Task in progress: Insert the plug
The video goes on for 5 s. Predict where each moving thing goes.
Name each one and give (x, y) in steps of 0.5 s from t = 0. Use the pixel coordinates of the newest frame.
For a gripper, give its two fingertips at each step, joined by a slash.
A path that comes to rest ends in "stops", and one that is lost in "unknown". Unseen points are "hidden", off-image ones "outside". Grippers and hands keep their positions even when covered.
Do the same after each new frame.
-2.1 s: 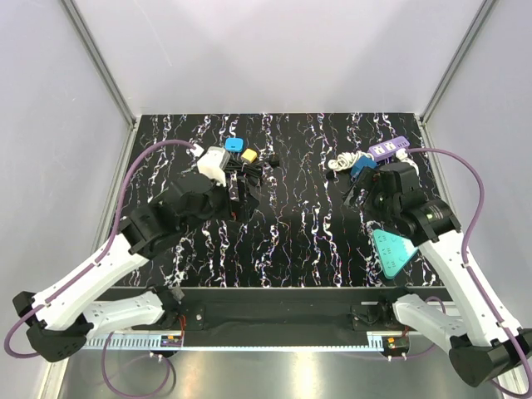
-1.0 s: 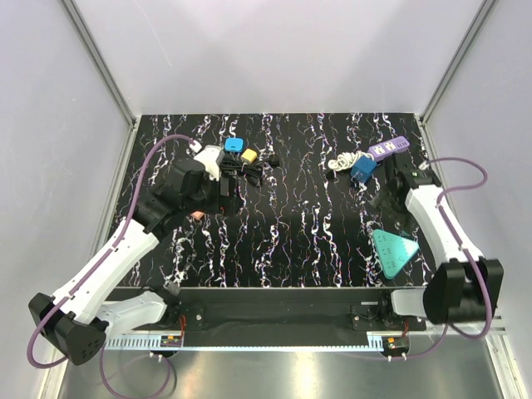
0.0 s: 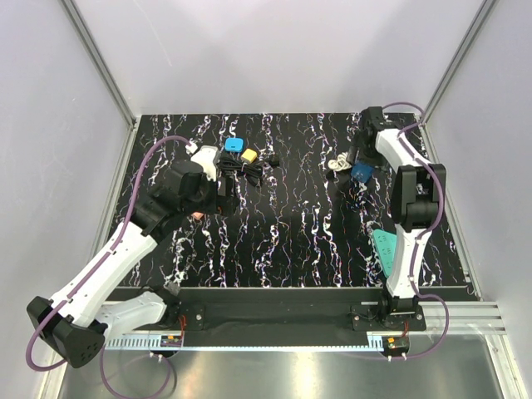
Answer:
dark blue cube adapter: (362, 171) (354, 181) (304, 182) (294, 188) (297, 191) (297, 192) (296, 196) (290, 202) (283, 210) (283, 213) (283, 216)
robot's left gripper: (210, 196)/(238, 201) (210, 196)/(238, 200) (240, 192)/(256, 192) (268, 189)/(274, 195) (285, 198)/(290, 206) (288, 197)/(292, 205) (291, 192)/(293, 197) (274, 193)/(285, 201) (271, 206)/(286, 218) (271, 208)/(286, 221) (268, 212)/(284, 226)
robot's right gripper: (355, 166)/(379, 173) (349, 180)/(366, 184) (297, 187)/(305, 183) (296, 199)/(295, 192) (300, 202)/(298, 193) (300, 201)/(298, 192) (298, 205)/(296, 197) (296, 189)/(307, 186) (288, 190)/(309, 190) (275, 213)/(296, 209) (271, 219)/(287, 213)

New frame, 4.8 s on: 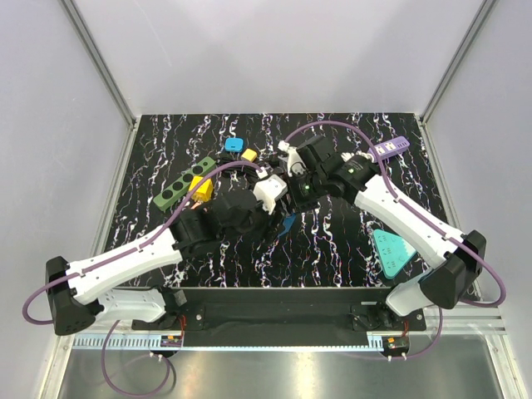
dark blue cube adapter: (283, 216) (283, 216) (279, 209) (273, 204) (273, 206) (276, 209) (307, 177) (367, 139) (385, 132) (380, 140) (381, 141)
robot's left gripper: (269, 212)/(284, 226) (269, 211)/(286, 226) (261, 204)/(283, 225) (265, 206)/(280, 222) (263, 208)/(278, 225) (265, 214)/(279, 231) (254, 205)/(277, 228) (247, 200)/(272, 222) (238, 203)/(262, 225) (234, 200)/(259, 221) (235, 200)/(261, 221)
robot's right gripper: (272, 219)/(287, 214) (273, 218)/(289, 213) (273, 212)/(290, 208) (270, 201)/(284, 199) (269, 205)/(282, 203) (270, 213)/(284, 210) (287, 196)/(303, 193) (360, 135)/(378, 136) (379, 132)/(394, 129) (376, 143)/(389, 137) (380, 143)/(392, 136)

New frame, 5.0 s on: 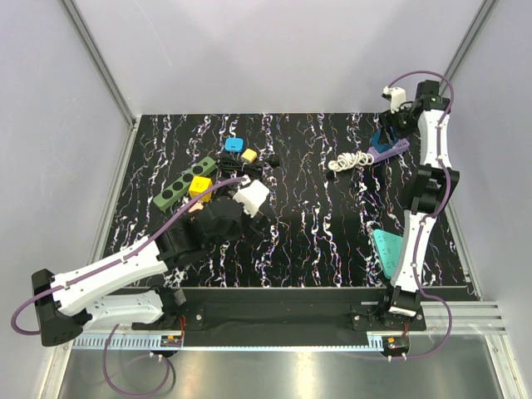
robot's left gripper: (235, 200)/(261, 221) (236, 200)/(261, 221) (236, 199)/(261, 221) (234, 199)/(260, 220) (234, 198)/(260, 219) (235, 199)/(260, 220) (232, 197)/(257, 218) (224, 193)/(252, 214) (226, 194)/(253, 214) (220, 190)/(250, 207) (186, 168)/(215, 161)
robot's right gripper: (380, 143)/(393, 137) (379, 146)/(392, 140) (378, 147)/(390, 141) (375, 147)/(387, 140) (372, 146)/(384, 139) (370, 143)/(383, 136) (363, 144)/(382, 135) (371, 113)/(384, 107) (377, 127)/(377, 127) (372, 122)/(380, 121) (320, 140)/(344, 143)

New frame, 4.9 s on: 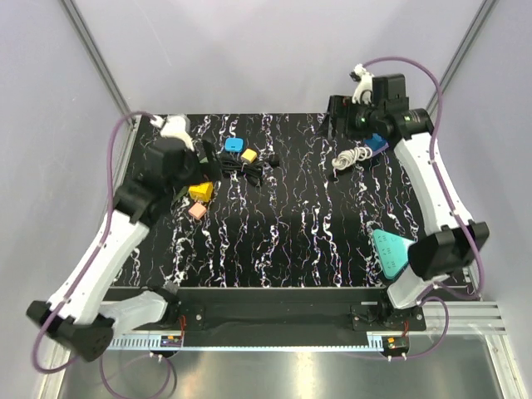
small pink plug: (197, 211) (197, 211) (197, 211) hidden (211, 213) (211, 213) (209, 212) (213, 207) (247, 184) (267, 166) (269, 163)
robot's left gripper: (189, 167)/(220, 164) (183, 194)/(209, 188) (187, 214)/(211, 212) (201, 218)/(219, 218) (199, 220)/(220, 220) (198, 217)/(218, 216) (199, 214)/(218, 212) (206, 212)/(217, 209) (249, 181)/(254, 173) (269, 172)/(270, 162) (273, 170)/(274, 159)
robot's right gripper: (319, 134)/(344, 134) (318, 164)/(336, 175) (322, 159)/(340, 167) (321, 160)/(339, 168) (321, 161)/(339, 170) (320, 163)/(338, 172) (317, 165)/(335, 174) (310, 170)/(330, 178) (277, 169)/(295, 168) (262, 170)/(279, 164) (263, 169)/(275, 164)

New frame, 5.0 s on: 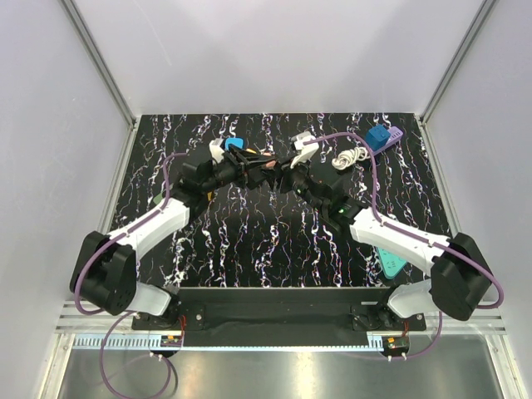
small pink plug: (269, 163) (278, 157) (348, 200) (382, 230) (388, 234) (388, 235) (388, 236) (388, 234) (380, 220) (373, 206) (371, 203)
teal triangular power strip: (393, 251) (393, 251) (393, 251) (393, 251) (393, 251) (393, 251) (395, 250) (396, 248) (388, 233) (381, 220) (381, 218)
robot's left gripper: (273, 170)/(273, 159) (273, 182)/(275, 158) (254, 198)/(269, 185) (243, 209)/(263, 207) (245, 213)/(264, 211) (245, 215)/(264, 213) (245, 214)/(264, 212) (245, 214)/(264, 212) (245, 213)/(263, 212) (242, 211)/(261, 209) (241, 211)/(260, 208)
robot's right gripper: (263, 169)/(274, 163) (273, 162)/(280, 159) (351, 198)/(359, 197) (380, 229)/(387, 227) (386, 232)/(393, 229) (385, 237)/(392, 234) (384, 236)/(391, 233) (384, 234)/(391, 231) (376, 220)/(382, 217) (368, 209)/(375, 205) (367, 209)/(377, 204)

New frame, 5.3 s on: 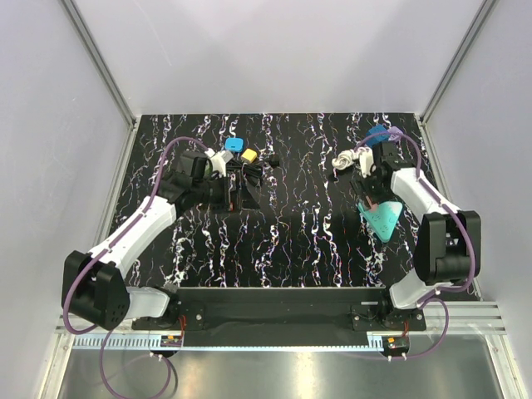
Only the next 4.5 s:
light blue square plug: (234, 145) (234, 145) (234, 145) (234, 145) (233, 146) (232, 146) (234, 150) (239, 157) (241, 154) hidden
robot's left gripper: (240, 210)/(259, 207) (225, 206)/(248, 204) (206, 151)/(233, 146) (213, 133)/(238, 134) (219, 149)/(242, 151) (221, 147)/(238, 145) (226, 151)/(241, 150) (229, 156)/(244, 156) (227, 141)/(244, 142) (227, 156)/(247, 158)
robot's right gripper: (365, 209)/(385, 199) (336, 168)/(365, 156) (307, 165)/(330, 171) (311, 171)/(332, 175) (309, 173)/(330, 176) (309, 173)/(330, 175) (311, 172)/(332, 174) (312, 171)/(332, 174) (314, 176)/(336, 179) (313, 177)/(336, 180)

